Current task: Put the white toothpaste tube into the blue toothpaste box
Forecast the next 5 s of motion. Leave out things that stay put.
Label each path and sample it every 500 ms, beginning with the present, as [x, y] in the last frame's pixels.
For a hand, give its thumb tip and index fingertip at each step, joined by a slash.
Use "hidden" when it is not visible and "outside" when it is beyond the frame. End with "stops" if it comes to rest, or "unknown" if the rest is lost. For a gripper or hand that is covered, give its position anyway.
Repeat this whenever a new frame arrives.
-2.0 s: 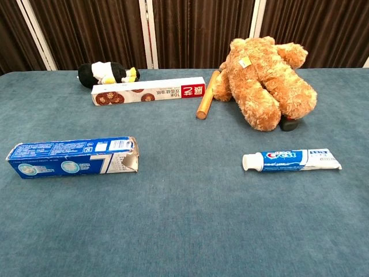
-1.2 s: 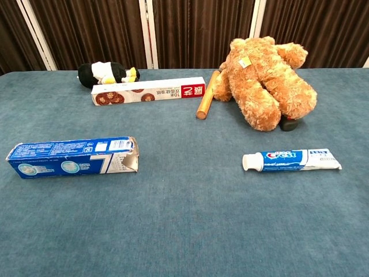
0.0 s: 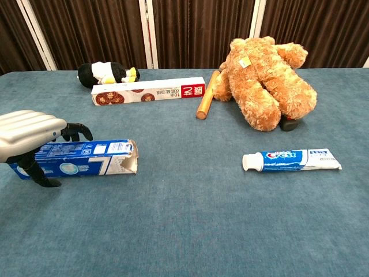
blue toothpaste box: [73, 159] [74, 160] [74, 130] [81, 105] [83, 91] [84, 85] [85, 86] [85, 89] [87, 96] [113, 104] [155, 98]
white and blue toothpaste tube: [291, 160] [291, 160] [291, 160] [291, 160] [291, 160] [291, 160] [291, 160] [290, 160] [296, 137] [306, 75] [308, 17]
left robot hand: [59, 184]/[91, 139] [74, 173]/[91, 141] [71, 145]/[88, 109] [79, 122]/[92, 82] [81, 110]/[89, 67] [81, 105]/[90, 61] [82, 105]/[92, 61] [82, 108]/[92, 64] [84, 115]/[95, 73] [109, 123]/[119, 82] [148, 119]/[151, 78]
right robot hand: outside outside outside [338, 160]/[302, 109] [315, 162]/[283, 115] [309, 165]/[282, 130] [310, 167]/[288, 138] [308, 168]/[295, 145] [315, 147]/[307, 128] [329, 86]/[320, 63] [336, 26]/[326, 7]

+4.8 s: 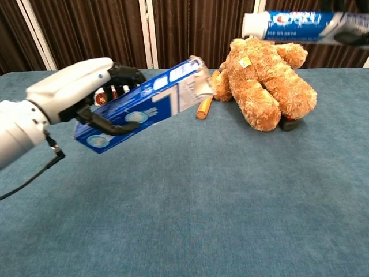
blue toothpaste box: [144, 104] [170, 88] [155, 78] [160, 73] [178, 66] [183, 61] [191, 56] [214, 52] [228, 43] [232, 38] [244, 35]
white and blue toothpaste tube: [310, 27] [306, 3] [303, 0] [291, 0] [288, 0] [294, 0] [297, 0] [297, 1] [297, 1] [294, 1] hidden
left robot hand: [138, 125]/[145, 84] [163, 111]/[160, 70] [149, 100]/[150, 58] [155, 94]/[156, 54] [172, 89]/[171, 47] [176, 84]/[174, 42] [184, 80]/[182, 36] [206, 77]/[204, 33] [221, 70]/[219, 23] [225, 64]/[222, 17] [238, 61]/[234, 13]
right robot hand: [336, 38]/[326, 11] [336, 8]/[326, 0] outside outside outside outside outside outside outside outside outside

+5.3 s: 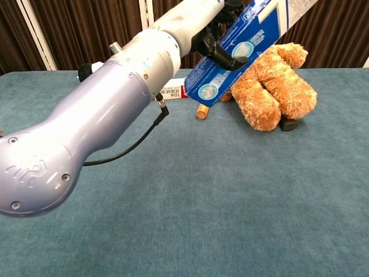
blue toothpaste box: [253, 33] [274, 28] [277, 23] [278, 26] [276, 21] [278, 21] [279, 15] [281, 10] [282, 12] [284, 10] [282, 5]
left robot hand: [248, 59]/[243, 11] [271, 56]/[264, 6] [275, 51]/[263, 1] [275, 54]/[265, 4] [275, 48]/[263, 0] [275, 49]/[264, 1] [278, 42]/[265, 0] [282, 36]/[266, 0] [281, 39]/[267, 0] [284, 35]/[269, 0] [285, 24]/[270, 0]

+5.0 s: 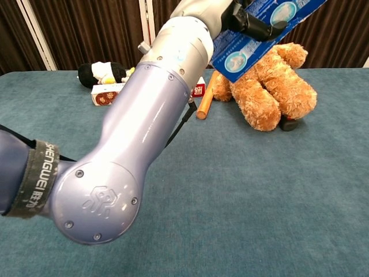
blue toothpaste box: [284, 5] [263, 5] [254, 2] [178, 0] [106, 0] [81, 0] [84, 0] [114, 12] [136, 63] [109, 145] [108, 164]
left robot hand: [287, 24]/[271, 0] [258, 24]/[252, 0] [252, 15]/[245, 0] [188, 1]/[178, 0] outside outside outside outside [122, 80]/[125, 40] [95, 158]/[117, 115] [65, 175]/[91, 107]

